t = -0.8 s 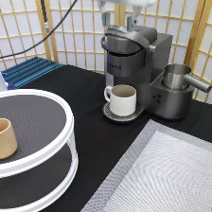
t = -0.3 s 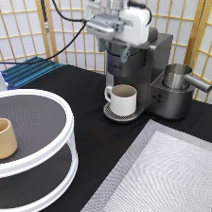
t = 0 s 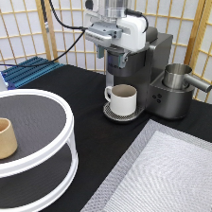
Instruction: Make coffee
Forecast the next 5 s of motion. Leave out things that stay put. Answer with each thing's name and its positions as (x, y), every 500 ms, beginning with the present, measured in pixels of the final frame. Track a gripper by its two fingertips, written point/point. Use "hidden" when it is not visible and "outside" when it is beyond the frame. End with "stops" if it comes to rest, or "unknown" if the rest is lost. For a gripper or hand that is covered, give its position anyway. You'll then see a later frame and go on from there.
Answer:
gripper: (128, 7)/(127, 15) (128, 6)/(127, 13) (109, 8)/(108, 15) (105, 4)/(103, 12) outside outside outside outside outside outside outside

